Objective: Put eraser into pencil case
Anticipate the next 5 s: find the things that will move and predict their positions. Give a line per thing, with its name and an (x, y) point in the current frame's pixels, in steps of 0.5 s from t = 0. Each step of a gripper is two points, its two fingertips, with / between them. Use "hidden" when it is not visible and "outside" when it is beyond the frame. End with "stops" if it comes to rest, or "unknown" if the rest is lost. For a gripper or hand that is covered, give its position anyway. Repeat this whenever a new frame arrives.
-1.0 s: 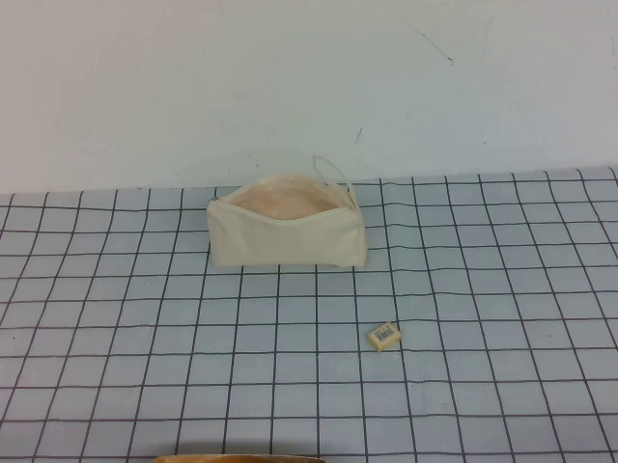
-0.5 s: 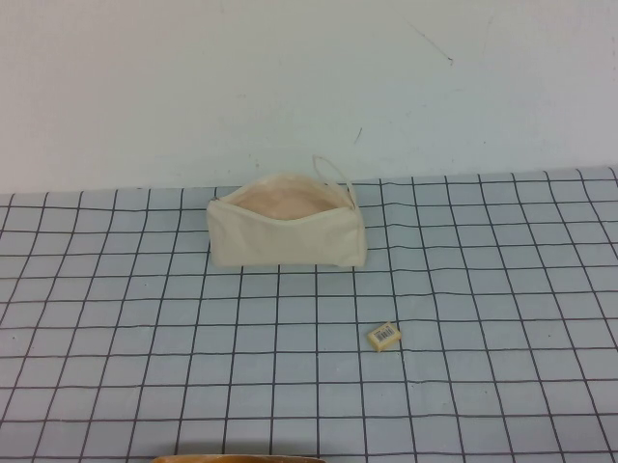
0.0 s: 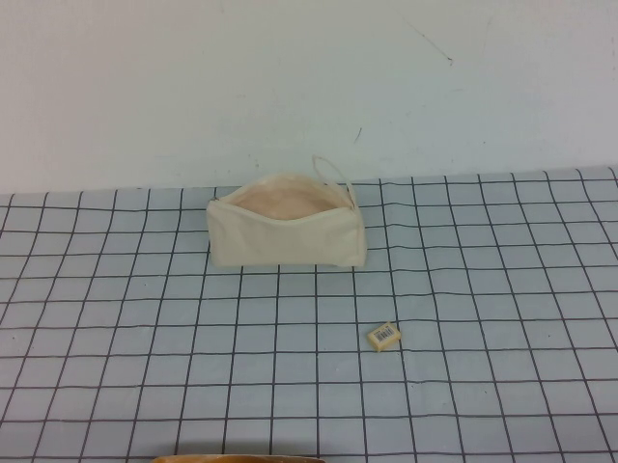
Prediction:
small yellow eraser: (384, 337) (384, 337) (384, 337) (384, 337) (384, 337) (384, 337) (384, 337) (384, 337) (368, 301) hidden hidden
robot's right gripper: outside outside outside outside (609, 316)/(609, 316) (429, 319)/(429, 319) (376, 339)/(387, 329) (373, 341)/(401, 314) (370, 329)/(387, 313) (281, 194)/(300, 178) (257, 192)/(285, 171)

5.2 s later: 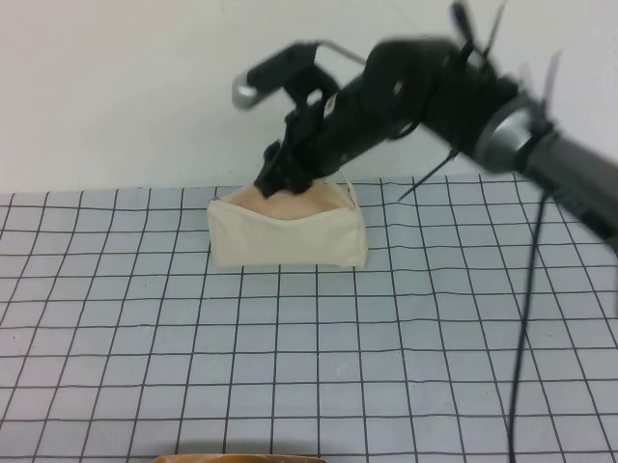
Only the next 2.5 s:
robot's right gripper: (267, 178)/(284, 165) (333, 127)/(333, 126) (567, 261)/(567, 261) outside outside outside

